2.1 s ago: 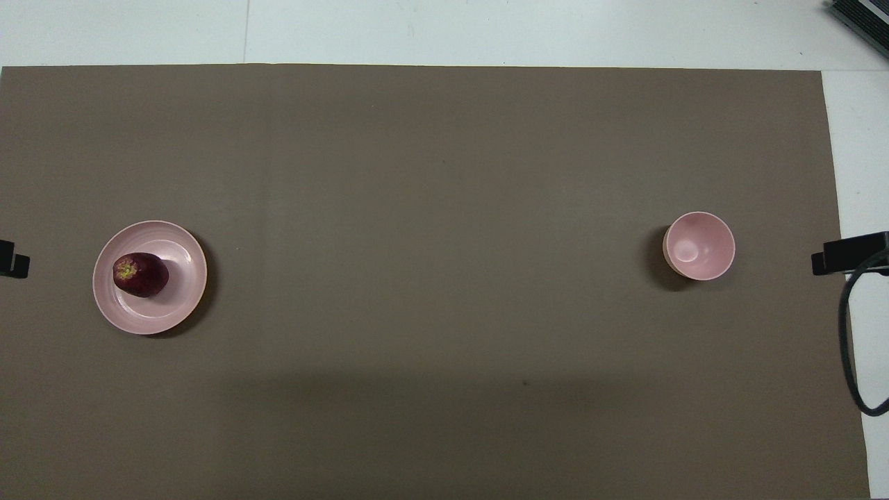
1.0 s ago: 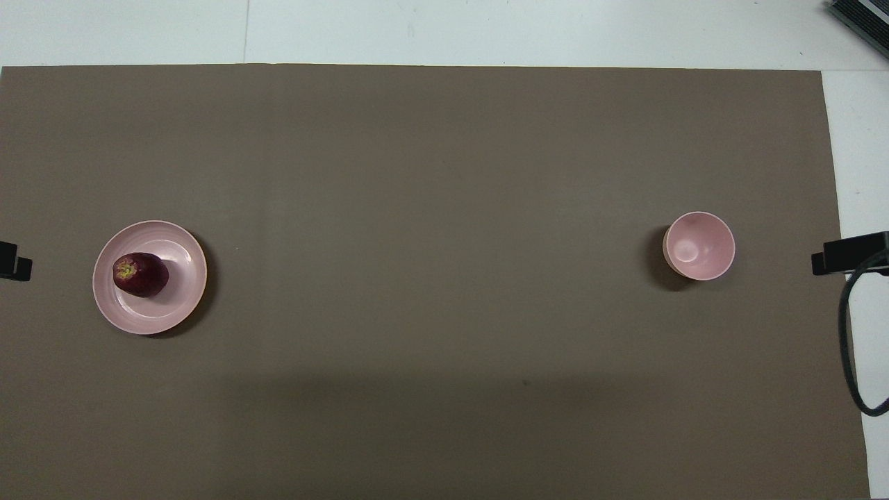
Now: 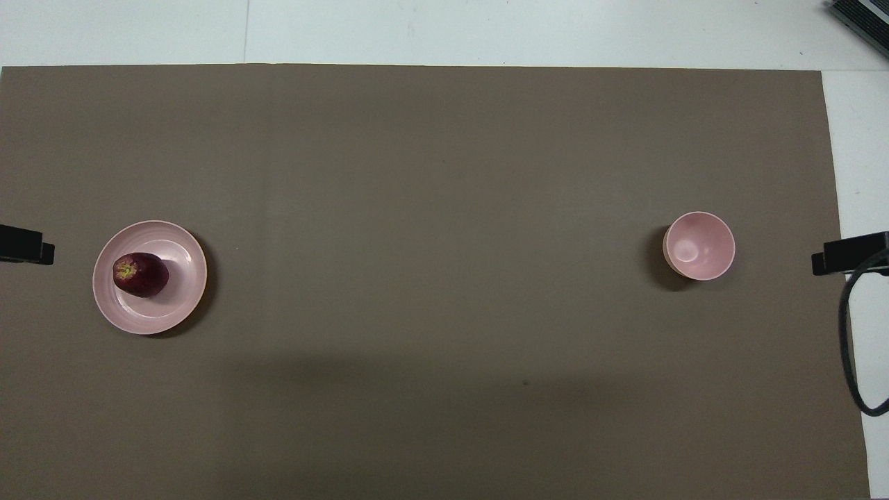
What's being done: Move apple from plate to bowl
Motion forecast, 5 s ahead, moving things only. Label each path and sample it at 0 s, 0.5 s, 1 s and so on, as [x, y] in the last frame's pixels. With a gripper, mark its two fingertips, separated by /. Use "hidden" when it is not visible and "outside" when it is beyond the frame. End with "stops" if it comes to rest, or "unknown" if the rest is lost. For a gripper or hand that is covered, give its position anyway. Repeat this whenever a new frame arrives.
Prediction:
dark red apple: [140, 274] [140, 274] [140, 274] [140, 274] [140, 274] [140, 274] [154, 271] [182, 266] [266, 264] [356, 269] [427, 257]
robot's left gripper: [44, 254]/outside [63, 233]/outside [116, 251]/[57, 249] [138, 264]/[84, 263] [145, 266]/[92, 266] [147, 271]/[111, 270] [155, 269]/[120, 268] [183, 262]/[148, 260] [274, 258]/[245, 260] [357, 261]/[331, 268] [427, 246]/[403, 261]
robot's right gripper: outside/[821, 265] outside/[821, 265] outside/[821, 265] outside/[821, 265] outside/[821, 265] outside/[821, 265] outside/[821, 265] outside/[821, 266] [864, 278]/[787, 273] [778, 295]/[718, 262] [700, 289]/[657, 234]

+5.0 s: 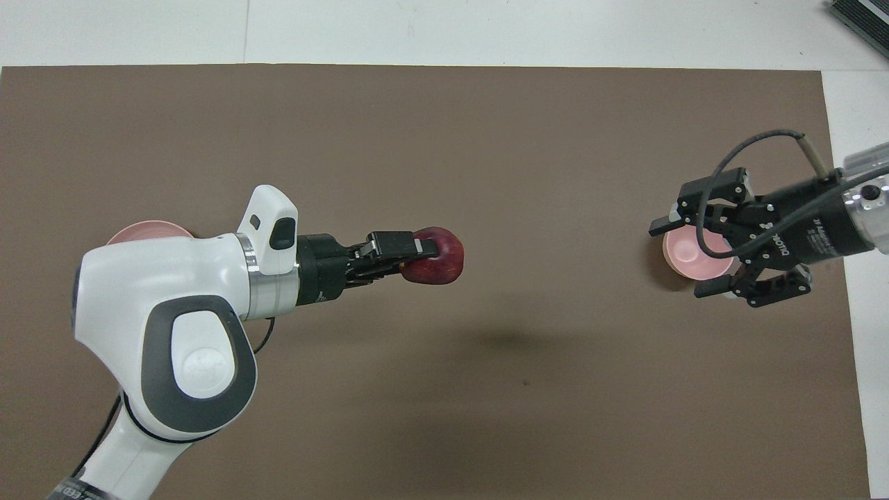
dark red apple: [432, 256] [481, 243] [494, 234] [495, 231] [491, 229] [493, 231] [493, 231] [494, 231] [505, 228] [563, 224] [647, 235]
robot's left gripper: [432, 246]/[408, 261] [476, 232]/[456, 253] [493, 224]/[472, 246] [490, 220]/[470, 243] [486, 218]/[467, 240] [488, 218]/[468, 241] [490, 219]/[469, 242] [489, 219]/[469, 241] [491, 215]/[461, 247] [485, 212]/[454, 244] [455, 202]/[423, 231]
robot's right gripper: [695, 288]/[652, 232] [624, 258]/[597, 193] [568, 253]/[542, 188] [547, 264]/[519, 200] [531, 262]/[505, 197] [503, 264]/[476, 199] [499, 261]/[475, 202] [497, 259]/[475, 204] [504, 257]/[481, 202] [568, 249]/[545, 197] [662, 251]/[628, 217]

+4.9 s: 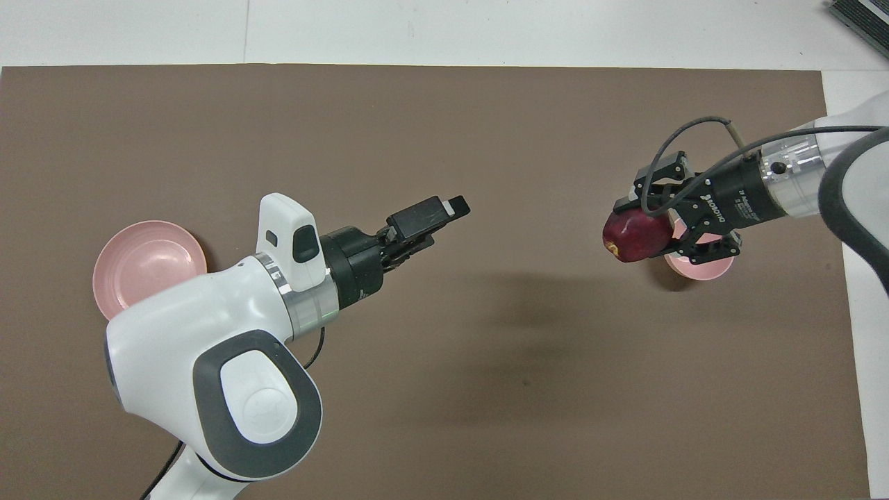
dark red apple: [638, 233] [680, 241] [705, 247] [706, 245] [709, 246] [704, 246] [700, 247] stops
robot's left gripper: [462, 202]/[430, 232] [440, 215]/[404, 239] [380, 263]/[331, 270] [271, 268]/[213, 268] [170, 244]/[108, 242] [73, 236]/outside [31, 242]/outside [12, 245]/outside [19, 244]/outside [25, 251]/outside [22, 253]/outside
robot's right gripper: [648, 249]/[618, 210] [705, 245]/[661, 230] [725, 242]/[681, 240] [728, 237]/[685, 238] [730, 239]/[688, 241] [726, 241]/[685, 243] [723, 242]/[683, 243] stops

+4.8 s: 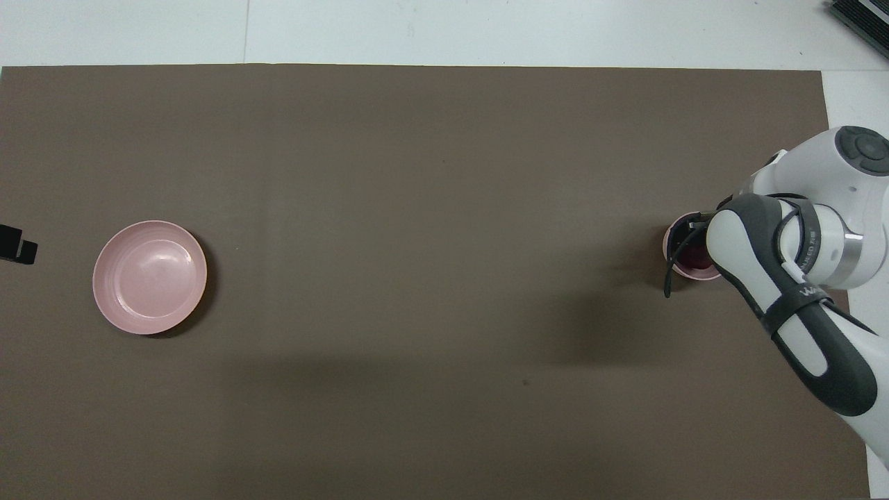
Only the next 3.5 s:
robot's right gripper: [718, 241]/[679, 242] [722, 241]/[677, 242] [726, 238]/[678, 239] [743, 233]/[691, 234] [773, 234]/[712, 234] [862, 250]/[786, 248] outside/[836, 261] outside/[838, 262]

